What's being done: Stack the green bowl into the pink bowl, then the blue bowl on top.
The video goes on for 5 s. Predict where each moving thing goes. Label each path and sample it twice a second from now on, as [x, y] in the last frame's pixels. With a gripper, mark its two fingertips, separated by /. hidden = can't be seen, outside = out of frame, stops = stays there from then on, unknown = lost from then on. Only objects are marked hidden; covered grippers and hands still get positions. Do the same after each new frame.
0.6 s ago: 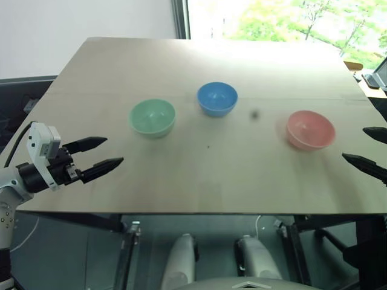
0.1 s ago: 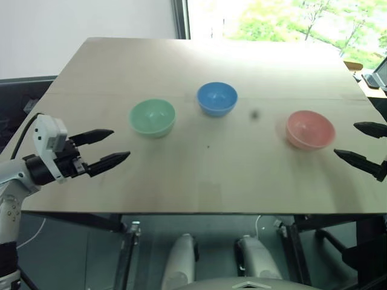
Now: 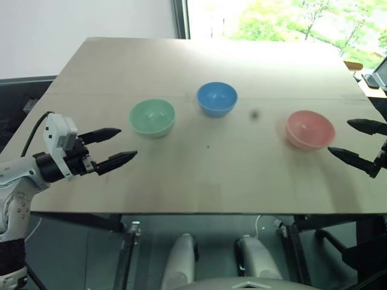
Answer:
pink bowl: [310, 130] [310, 130] [310, 130] [308, 128] [304, 125] [302, 121] [286, 119] [233, 123] [230, 130] [228, 134] [228, 134]
left gripper: [122, 130]/[138, 152] [149, 127]/[161, 154] [177, 123]/[184, 156] [181, 119]/[190, 152] [182, 123]/[191, 155] [184, 128]/[193, 160] [183, 128]/[192, 159] [173, 132]/[186, 161] [152, 119]/[171, 147] [139, 112]/[162, 138] [137, 120]/[160, 146]
right gripper: [346, 121]/[327, 147] [324, 122]/[306, 147] [301, 123]/[285, 146] [297, 131]/[287, 145] [290, 135]/[286, 139] [288, 131]/[284, 135] [274, 131]/[270, 135] [228, 134]/[224, 141] [237, 119]/[229, 140] [256, 106]/[243, 135] [271, 97]/[254, 126]

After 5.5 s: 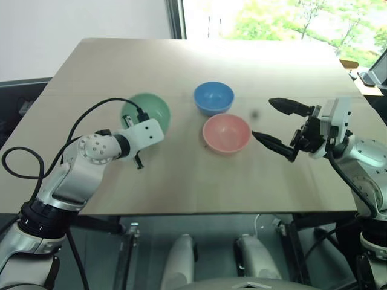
green bowl: [146, 115] [175, 90] [241, 102] [235, 120] [231, 131] stops
blue bowl: [217, 99] [217, 99] [217, 99] [217, 99] [217, 99] [217, 99] [217, 97] [216, 88] [222, 84] [230, 99] [230, 113]
left gripper: [147, 134]/[151, 137] [178, 114]/[181, 117] [232, 126]/[233, 130] [226, 134]/[224, 143] [217, 120]/[211, 144] [189, 95]/[186, 116] [208, 97]/[203, 116] [206, 107]/[206, 110] [210, 106]/[210, 110] [214, 114]/[215, 120] [205, 98]/[210, 114]
right gripper: [268, 100]/[251, 132] [270, 106]/[253, 137] [280, 112]/[261, 142] [298, 129]/[278, 157] [295, 130]/[276, 158] [275, 123]/[257, 151] [272, 119]/[255, 147] [276, 120]/[258, 147] [296, 126]/[276, 152] [330, 130]/[310, 156] [325, 132]/[307, 158]

